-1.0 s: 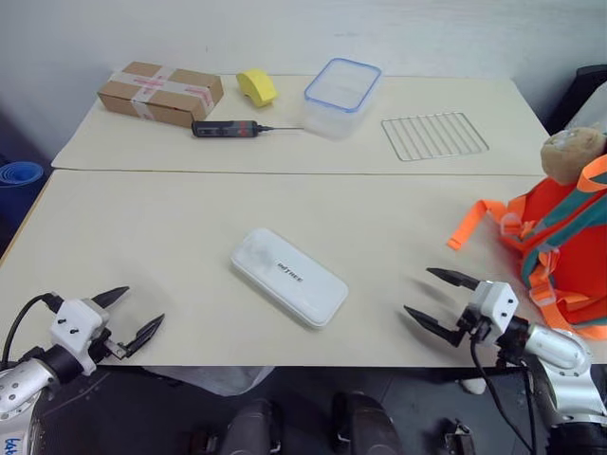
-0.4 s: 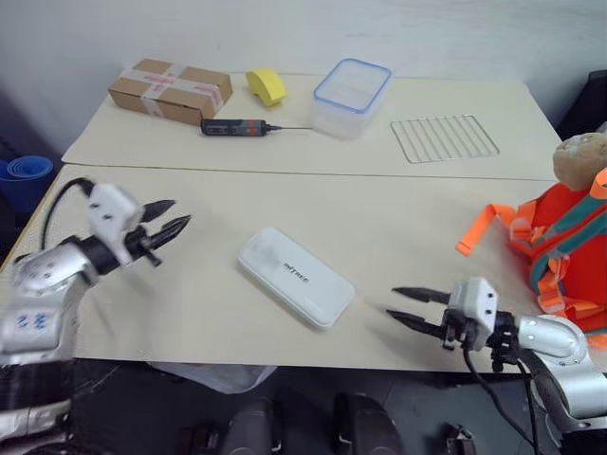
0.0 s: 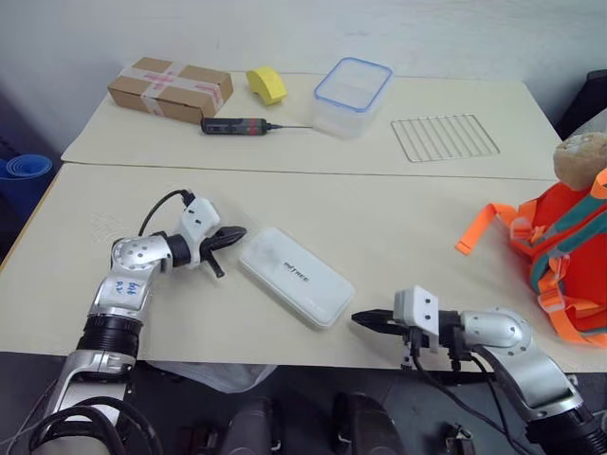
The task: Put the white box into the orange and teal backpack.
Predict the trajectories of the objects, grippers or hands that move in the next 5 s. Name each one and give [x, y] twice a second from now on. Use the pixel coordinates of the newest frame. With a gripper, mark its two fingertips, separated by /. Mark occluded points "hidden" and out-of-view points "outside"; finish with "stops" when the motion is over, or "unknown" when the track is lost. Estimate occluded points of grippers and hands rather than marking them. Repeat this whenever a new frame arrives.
white box: [295, 277] [313, 284] [332, 288] [332, 288] [322, 290] [320, 283] [319, 276] [296, 269] [266, 255] [225, 221] [306, 195]
orange and teal backpack: [580, 250] [580, 250] [580, 250] [580, 250] [580, 250] [580, 250] [580, 250] [549, 229] [510, 203] [436, 244] [449, 240]
beige plush zipper charm: [582, 161] [582, 161] [582, 161] [582, 161] [582, 161] [582, 161] [582, 161] [523, 156] [449, 150] [362, 236] [379, 227]
left gripper: [245, 228]/[248, 231] [254, 264]/[255, 268] [240, 281]/[248, 287] [271, 284]/[278, 282] [303, 289]/[311, 282] [298, 284]/[305, 284] [292, 280]/[299, 287] [272, 272]/[279, 280] [247, 260]/[253, 265] [204, 233]/[211, 237] [279, 208]/[285, 214]
right gripper: [352, 315]/[351, 318] [375, 286]/[374, 290] [401, 268]/[400, 272] [394, 282]/[393, 284] [377, 277]/[377, 281] [475, 269]/[445, 274] [573, 262]/[514, 268] [510, 227]/[471, 226] [417, 192]/[404, 192] [413, 296]/[404, 304] [415, 295]/[407, 303]

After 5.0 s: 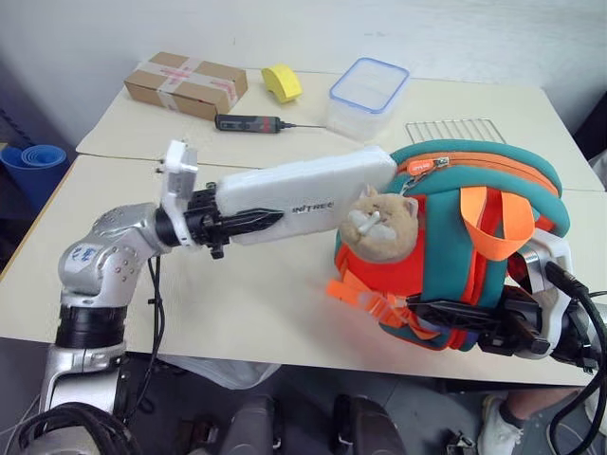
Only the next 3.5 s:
white box: [306, 195] [389, 196] hidden hidden hidden hidden hidden hidden
orange and teal backpack: [449, 240] [451, 241] [454, 240] [455, 233] [449, 230] [436, 230] [446, 231] [445, 227]
beige plush zipper charm: [379, 227] [381, 231] [381, 229] [372, 223] [354, 211] [298, 188] [314, 234] [315, 238]
left gripper: [279, 208]/[285, 214] [363, 197]/[367, 207] [402, 195]/[404, 216] [367, 191]/[368, 240] [352, 180]/[354, 231] [298, 171]/[302, 193] [314, 221]/[319, 238] [240, 264]/[251, 300]
right gripper: [415, 295]/[407, 303] [413, 300]/[404, 308] [406, 296]/[397, 303] [396, 285]/[388, 292] [396, 281]/[387, 287] [403, 282]/[395, 288] [410, 274]/[402, 278] [489, 270]/[465, 299]

